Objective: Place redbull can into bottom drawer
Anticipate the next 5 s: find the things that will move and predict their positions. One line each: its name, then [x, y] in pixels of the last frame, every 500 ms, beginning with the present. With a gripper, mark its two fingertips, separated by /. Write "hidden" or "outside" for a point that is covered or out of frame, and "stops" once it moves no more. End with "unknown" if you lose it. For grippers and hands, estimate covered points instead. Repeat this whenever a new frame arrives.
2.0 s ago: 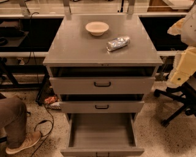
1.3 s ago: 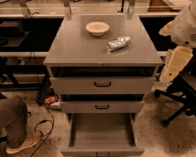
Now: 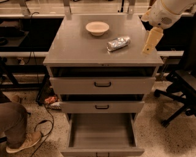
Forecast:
silver Red Bull can: [118, 44] [118, 44] [118, 44] [118, 44] [118, 44] [118, 44] [116, 44] [116, 43] [120, 38] [122, 40] [121, 43]
robot gripper with yellow fingers: [145, 55]/[144, 46] [136, 52]/[135, 43] [127, 52]/[127, 43] [123, 52]/[123, 43] [119, 52]/[119, 43] [117, 53]/[117, 43] [115, 54]/[116, 44] [117, 50]/[118, 43] [122, 44]/[122, 37] [124, 47]/[124, 40] [123, 50]/[123, 43]

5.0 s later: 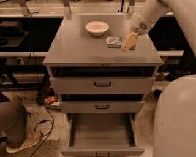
silver Red Bull can: [121, 43] [122, 49] [126, 58] [125, 69] [123, 81] [120, 92] [115, 103] [115, 112] [112, 121] [112, 122] [111, 122]
robot gripper with yellow fingers: [123, 50]/[123, 43] [124, 56]/[123, 49] [129, 66]/[127, 58] [127, 77]/[126, 70] [125, 88]/[124, 81] [122, 99]/[122, 92] [117, 110]/[117, 103] [116, 119]/[117, 112] [113, 127]/[114, 121] [111, 129]/[113, 122] [111, 128]/[113, 122]

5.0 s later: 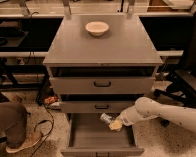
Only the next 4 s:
silver Red Bull can: [111, 122] [115, 128] [115, 131] [112, 131] [110, 131] [110, 131] [110, 131] [109, 132] [109, 134]
robot gripper with yellow fingers: [111, 128]/[113, 122] [114, 133]/[116, 128] [113, 135]/[116, 130] [110, 136]/[113, 130] [108, 136]/[111, 130] [107, 135]/[111, 129] [107, 134]/[110, 128] [108, 134]/[111, 127] [109, 134]/[112, 127]

